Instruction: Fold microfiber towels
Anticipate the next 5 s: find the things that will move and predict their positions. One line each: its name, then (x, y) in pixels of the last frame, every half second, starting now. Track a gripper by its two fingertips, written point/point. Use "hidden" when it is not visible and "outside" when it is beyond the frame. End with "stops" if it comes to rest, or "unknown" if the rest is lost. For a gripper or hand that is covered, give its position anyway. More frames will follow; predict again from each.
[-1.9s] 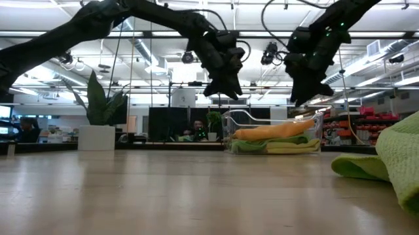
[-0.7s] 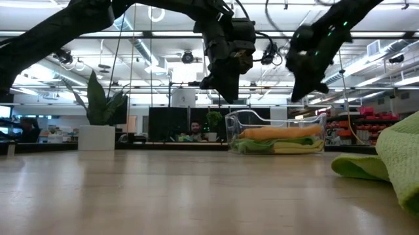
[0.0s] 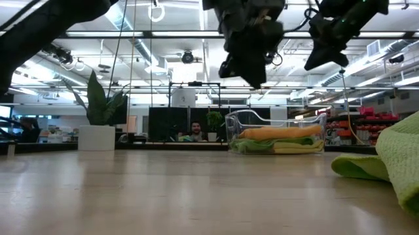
robot's left gripper: (258, 89)/(262, 83) (304, 67)/(308, 61) (301, 73)/(304, 68) (298, 77)/(305, 72) (308, 58)/(322, 50) (314, 95)/(337, 84) (346, 132)/(369, 118) (321, 155)/(354, 137) (329, 156)/(362, 138) (371, 170)/(405, 149) (374, 162)/(376, 161)
robot's right gripper: (303, 68)/(304, 69) (312, 73)/(313, 74) (312, 73)/(313, 74) (312, 70)/(313, 71) (313, 57)/(313, 59) (319, 43)/(319, 45) (325, 36)/(325, 38) stops

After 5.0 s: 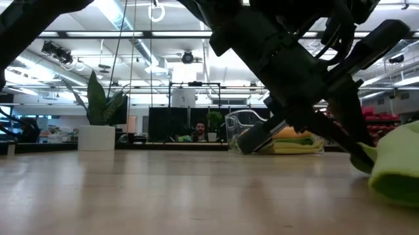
green microfiber towel: (395, 164) (356, 142) (290, 113) (260, 89) (263, 77) (266, 70) (270, 64) (273, 63) (277, 63) (283, 69) (285, 70)
robot's left gripper: (374, 162)/(376, 161) (353, 117)/(354, 116) (284, 52)/(284, 51) (262, 14)/(262, 14) (266, 16)/(267, 16) (277, 6)/(278, 5) (277, 6)/(278, 5) (279, 3)/(280, 3) (279, 4)/(279, 3) (264, 23)/(264, 23) (233, 47)/(234, 47)
robot's right gripper: (325, 34)/(325, 36) (326, 34)/(325, 36) (326, 34)/(325, 36) (324, 34)/(324, 36) (330, 33)/(325, 41) (306, 63)/(305, 74) (296, 63)/(296, 73) (288, 70)/(291, 78) (296, 77)/(296, 77) (325, 57)/(325, 57) (346, 26)/(346, 26)

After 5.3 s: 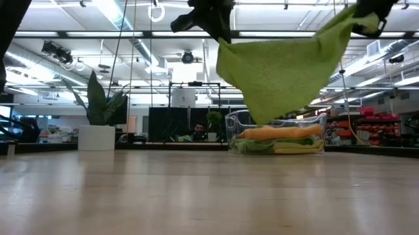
green microfiber towel: (285, 67) (332, 89) (386, 103) (379, 98) (349, 97) (319, 90) (309, 89) (297, 93) (291, 91) stops
robot's left gripper: (229, 48)/(230, 47) (244, 31)/(249, 24) (274, 9)/outside (276, 33)/(281, 18) (284, 34)/(290, 18) (294, 56)/(306, 45) (290, 53)/(300, 47) (292, 50)/(302, 45) (295, 51)/(305, 45) (292, 52)/(300, 47) (275, 66)/(279, 64)
robot's right gripper: (354, 18)/(354, 19) (373, 39)/(373, 39) outside outside (338, 8)/(338, 8) (318, 8)/(318, 8) (307, 12)/(307, 12) (295, 10)/(295, 10) (288, 0)/(288, 0) outside outside

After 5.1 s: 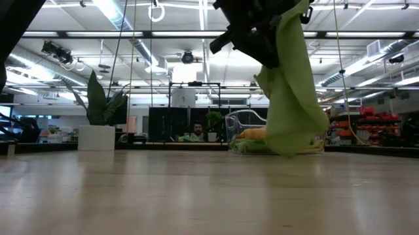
green microfiber towel: (293, 91) (295, 90) (301, 85) (305, 84) (342, 77) (329, 82) (310, 85) (307, 86) (307, 86) (304, 86) (302, 84)
robot's left gripper: (273, 67)/(278, 65) (270, 68)/(272, 68) (265, 72)/(266, 72) (267, 66)/(268, 65) (249, 29)/(249, 29) (269, 12)/(274, 5) (285, 29)/(294, 20) (288, 45)/(297, 37) (281, 51)/(290, 44) (279, 53)/(288, 47) (278, 65)/(285, 62)

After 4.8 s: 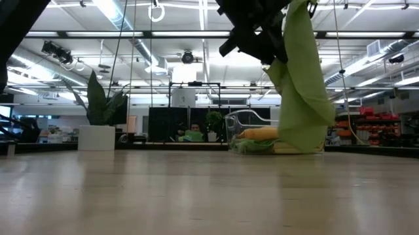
green microfiber towel: (303, 85) (300, 82) (297, 77) (299, 68) (307, 69) (311, 78) (312, 78) (313, 76) (313, 85) (293, 99) (283, 115)
robot's left gripper: (278, 65)/(286, 61) (277, 66)/(280, 64) (250, 60)/(250, 60) (231, 10)/(231, 9) outside outside outside outside outside (206, 27)/(206, 27) (204, 64)/(204, 64)
robot's right gripper: outside outside outside outside outside outside outside outside outside (372, 46)/(372, 46) (342, 74)/(342, 74)

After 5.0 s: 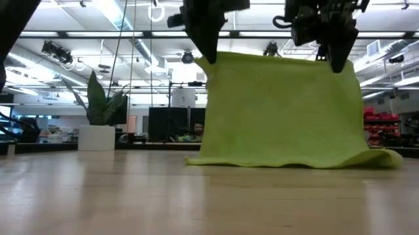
green microfiber towel: (283, 115) (289, 123) (305, 127) (313, 132) (315, 137) (316, 140) (313, 150) (309, 158) stops
robot's left gripper: (204, 64)/(204, 64) (213, 79)/(214, 79) (217, 97)/(217, 97) (229, 113)/(229, 113) (224, 113)/(224, 113) (209, 138)/(210, 137) (205, 129)/(210, 128) (206, 117)/(211, 113) (215, 119)/(220, 117) (215, 109)/(218, 108) (243, 87)/(244, 86)
robot's right gripper: (342, 74)/(342, 74) (352, 94)/(352, 94) (356, 84)/(356, 84) (385, 95)/(385, 95) (407, 105)/(407, 105) (406, 117)/(406, 118) outside outside (368, 64)/(358, 81) (397, 68)/(398, 85) (412, 119)/(413, 123)

